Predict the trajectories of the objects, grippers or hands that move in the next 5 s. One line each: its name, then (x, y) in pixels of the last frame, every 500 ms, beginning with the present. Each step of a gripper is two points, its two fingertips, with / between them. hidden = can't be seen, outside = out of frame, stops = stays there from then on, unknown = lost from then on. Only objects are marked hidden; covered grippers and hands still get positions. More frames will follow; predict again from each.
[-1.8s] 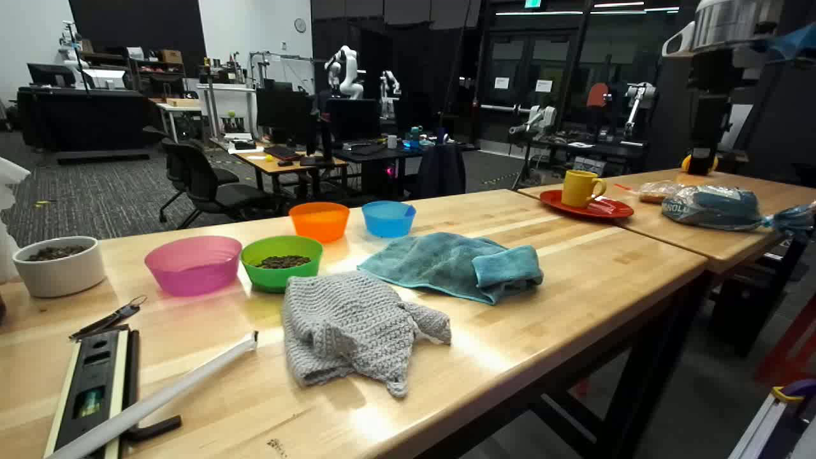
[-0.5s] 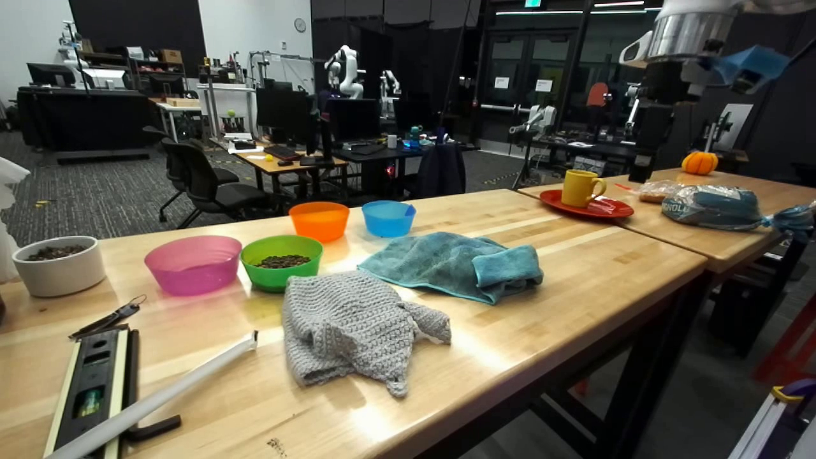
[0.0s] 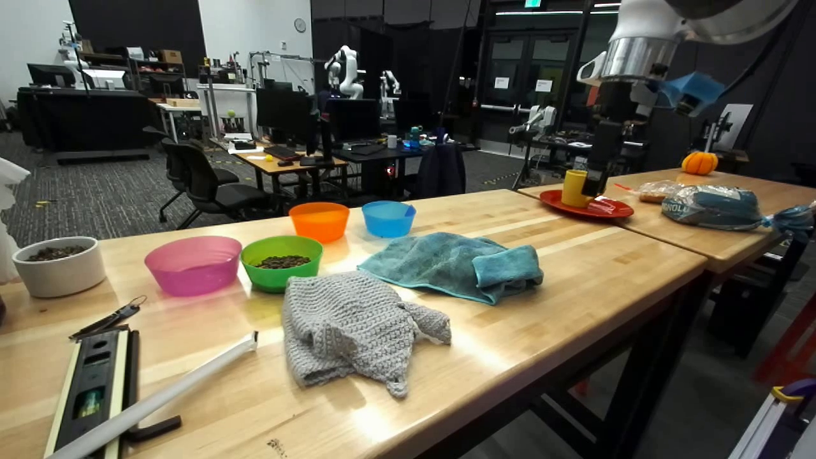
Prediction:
teal towel: (455, 265) (455, 265) (455, 265) (455, 265) (455, 265) (455, 265) (454, 265) (458, 260) (473, 242) (481, 214) (489, 179)
gripper: (594, 195)/(587, 199) (550, 211)/(540, 217) (524, 221)/(512, 228) (502, 226)/(489, 229) (498, 236)/(484, 238) (491, 251)/(480, 252) (477, 246)/(474, 246) (480, 229)/(480, 229) (500, 187)/(499, 187) (513, 137)/(513, 137) (517, 75)/(517, 75)

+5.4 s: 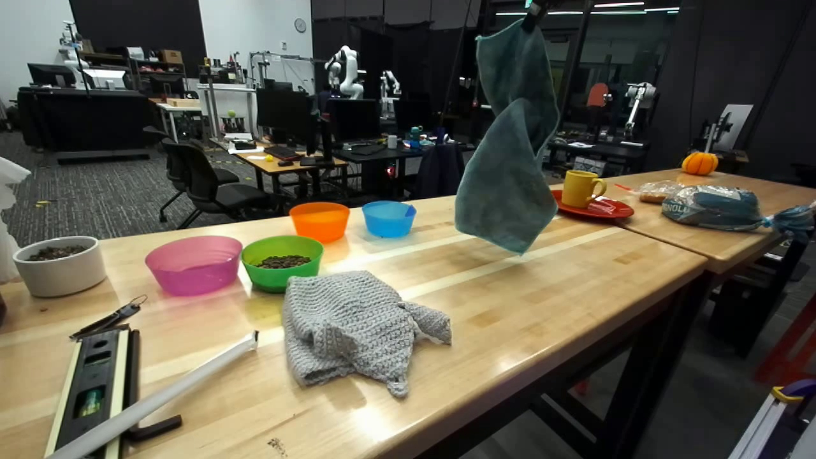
teal towel: (509, 145) (526, 143) (543, 141) (561, 139) (600, 136) (568, 154) (546, 183) (523, 226) (518, 236) stops
gripper: (526, 32)/(526, 32) (565, 31)/(564, 31) (586, 38)/(585, 38) (602, 24)/(602, 24) (620, 18)/(620, 18) (587, 50)/(587, 50) (539, 103)/(538, 103) (512, 142)/(501, 149) (537, 134)/(511, 148) (568, 154)/(534, 167) (577, 175)/(540, 189)

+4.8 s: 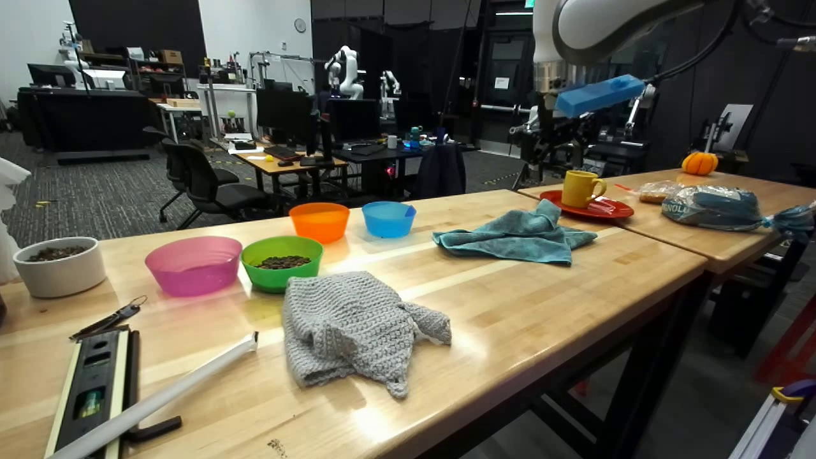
gripper: (576, 168)/(539, 180) (576, 188)/(539, 201) (568, 194)/(531, 207) (570, 192)/(533, 207) (573, 190)/(536, 206) (564, 185)/(527, 201) (563, 186)/(527, 201) (564, 187)/(527, 202) (572, 194)/(536, 209) (565, 209)/(546, 217) (551, 213)/(550, 213)

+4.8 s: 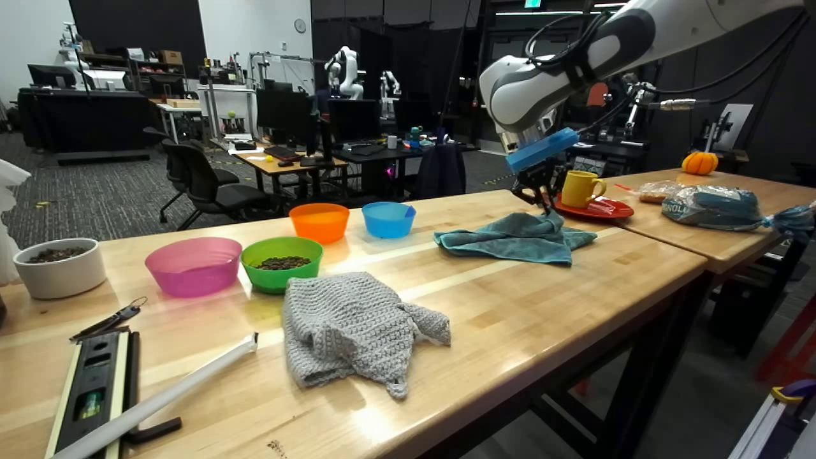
teal towel: (518, 237) (518, 236) (515, 233) (497, 228) (487, 226) stops
gripper: (556, 213)/(549, 215) (543, 204)/(542, 204) (512, 177)/(511, 177) (479, 162)/(478, 162) (458, 164)/(456, 164) (455, 162)/(442, 164) (485, 155)/(453, 162) (516, 170)/(480, 181) (545, 187)/(507, 201) (537, 210)/(501, 221) (523, 214)/(487, 222)

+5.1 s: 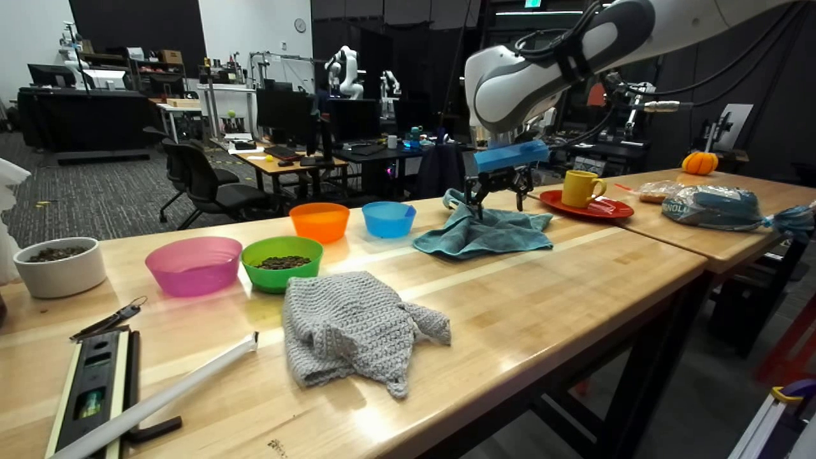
gripper: (519, 211)/(483, 218) (505, 206)/(469, 213) (501, 204)/(465, 211) (528, 202)/(495, 210) (538, 218)/(526, 221) (545, 237)/(545, 237) (547, 247)/(547, 247) (558, 251)/(557, 251) (588, 264)/(588, 264) (604, 267)/(604, 267) (604, 264)/(604, 264)

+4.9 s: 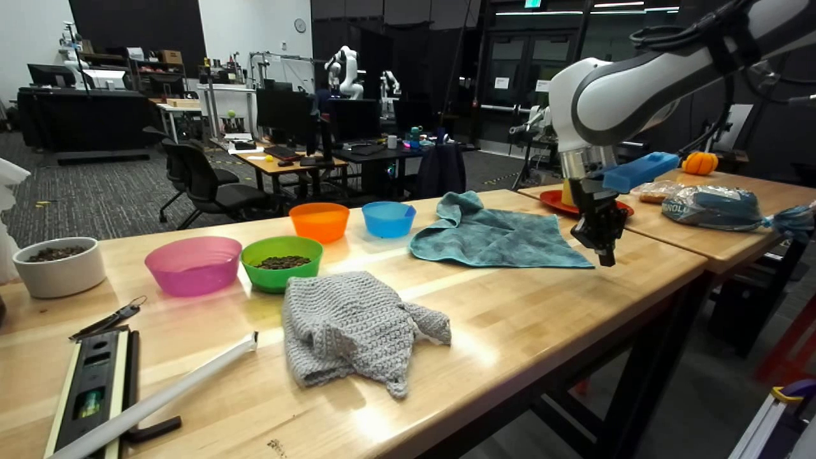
teal towel: (495, 237) (495, 237) (495, 237) (495, 237) (498, 238) (505, 240) (514, 243) stops
gripper: (608, 266)/(607, 266) (589, 255)/(589, 255) (578, 257)/(578, 257) (578, 260)/(578, 261) (582, 262)/(582, 262) (598, 269)/(598, 269) (617, 278)/(616, 278) (628, 285)/(627, 285) (595, 269)/(594, 269) (588, 239)/(588, 240) (571, 232)/(571, 233)

